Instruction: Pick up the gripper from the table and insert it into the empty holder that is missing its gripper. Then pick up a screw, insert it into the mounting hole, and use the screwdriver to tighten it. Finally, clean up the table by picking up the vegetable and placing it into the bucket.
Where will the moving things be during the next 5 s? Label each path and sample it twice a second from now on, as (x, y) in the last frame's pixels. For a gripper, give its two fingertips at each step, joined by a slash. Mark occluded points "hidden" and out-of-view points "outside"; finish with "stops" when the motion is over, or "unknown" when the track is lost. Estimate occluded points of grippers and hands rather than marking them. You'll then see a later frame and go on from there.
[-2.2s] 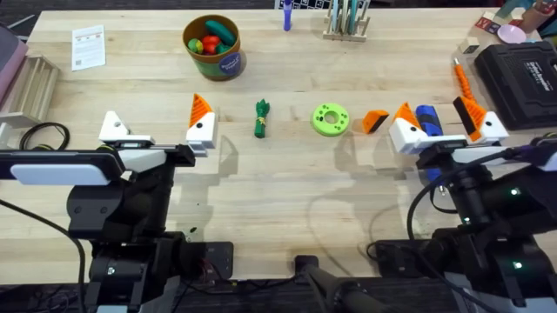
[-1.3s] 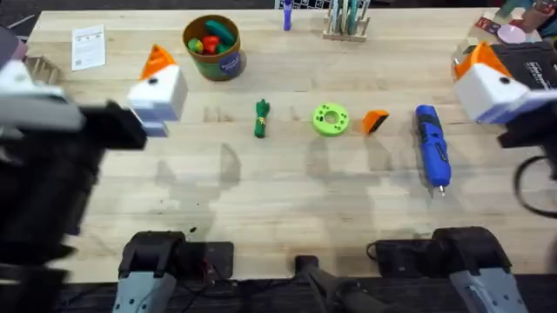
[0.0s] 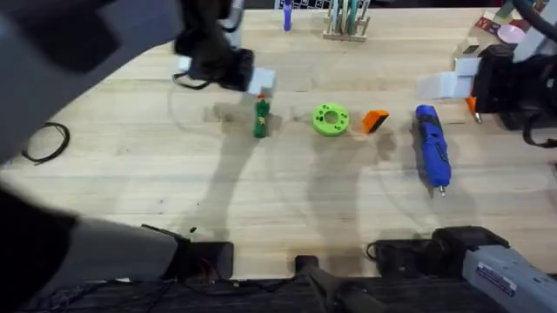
green toy asparagus: (261, 118) (256, 118) (252, 118) stops
left gripper: (191, 76)/(261, 98) (210, 89)/(259, 106) (228, 101)/(256, 114) (241, 106)/(254, 117) (230, 87)/(246, 98) (201, 76)/(245, 88) (139, 65)/(237, 77) (45, 43)/(185, 55) (39, 70)/(162, 57) (129, 91)/(218, 89) (196, 110)/(267, 145)
right gripper: (433, 93)/(507, 95) (433, 93)/(507, 95) (433, 93)/(507, 95) (433, 93)/(507, 95) (433, 93)/(507, 95) (432, 98)/(506, 99) (430, 113)/(505, 114) (429, 135)/(505, 133) stops

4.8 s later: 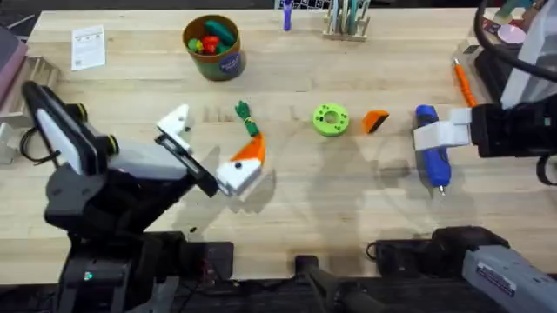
left gripper: (186, 105)/(261, 133) (210, 117)/(275, 162) (228, 126)/(285, 185) (231, 128)/(286, 191) stops
right gripper: (429, 139)/(505, 137) (429, 139)/(505, 137) (429, 139)/(505, 137) (429, 139)/(505, 137) (429, 139)/(505, 137) (429, 139)/(505, 137) (427, 137)/(503, 136) (399, 103)/(452, 96) (375, 110)/(422, 101) (364, 116)/(406, 108) (361, 121)/(394, 114)

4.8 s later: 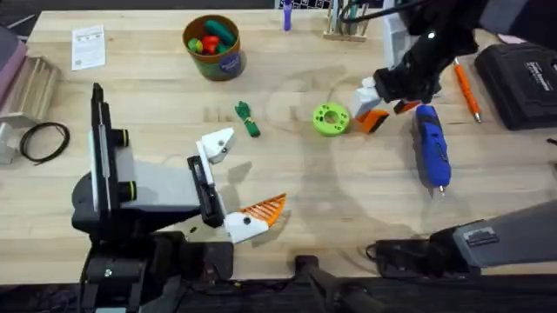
orange gripper finger: (374, 121) (374, 121) (374, 121) (374, 120) (391, 93) (341, 79) (303, 72) (305, 111) (289, 136) (269, 145) (255, 149)
right gripper: (359, 121)/(396, 112) (366, 122)/(392, 116) (371, 122)/(384, 118) (375, 120)/(383, 118) (393, 98)/(400, 98) (348, 82)/(353, 87) (314, 75)/(316, 84) (317, 111)/(319, 122) (301, 132)/(305, 143) (282, 140)/(286, 149) (269, 143)/(274, 152)

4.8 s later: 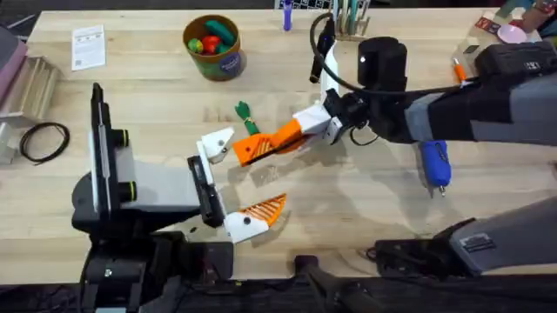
orange gripper finger: (257, 149) (253, 149) (250, 150) (247, 148) (244, 144) (241, 142) (238, 142) (241, 142) (246, 141) (248, 147) (246, 154)
left gripper: (233, 129)/(286, 193) (233, 129)/(286, 193) (233, 129)/(286, 193) (231, 127)/(285, 190) (228, 125)/(284, 186) (225, 123)/(282, 183) (222, 122)/(281, 180) (225, 124)/(283, 184) (230, 126)/(285, 189) stops
right gripper: (270, 143)/(275, 151) (267, 143)/(272, 152) (263, 143)/(269, 153) (260, 141)/(266, 150) (257, 137)/(263, 147) (254, 136)/(260, 145) (252, 139)/(257, 148) (254, 138)/(259, 147) (259, 135)/(264, 144) (262, 143)/(267, 152) (261, 149)/(266, 159)

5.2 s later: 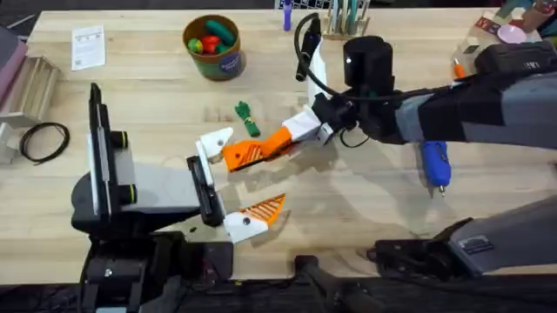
orange gripper finger: (245, 155) (245, 154) (241, 150) (236, 146) stops
left gripper: (232, 129)/(285, 193) (232, 129)/(285, 193) (231, 127)/(285, 191) (229, 126)/(284, 189) (227, 125)/(283, 187) (241, 131)/(284, 187) (263, 142)/(285, 191) stops
right gripper: (260, 150)/(265, 160) (260, 150)/(265, 159) (255, 143)/(261, 154) (248, 140)/(254, 150) (242, 137)/(248, 147) (236, 133)/(246, 142) (249, 112)/(262, 125) (284, 89)/(298, 103) (309, 105)/(339, 101) (313, 116)/(346, 108) (311, 122)/(344, 114)

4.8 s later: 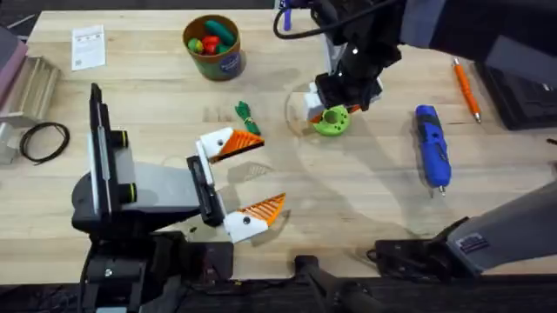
small black screw: (321, 119) (321, 119) (321, 119) (321, 119) (322, 120) (321, 119) (321, 119) (321, 119) (321, 119) (320, 121) (320, 106)
right gripper: (312, 122)/(346, 113) (310, 122)/(341, 114) (309, 122)/(337, 116) (307, 123)/(333, 117) (308, 124)/(332, 120) (309, 121)/(332, 116) (310, 121)/(327, 117) (310, 122)/(326, 118) (311, 122)/(325, 118) (316, 122)/(323, 120) (317, 107)/(323, 105)

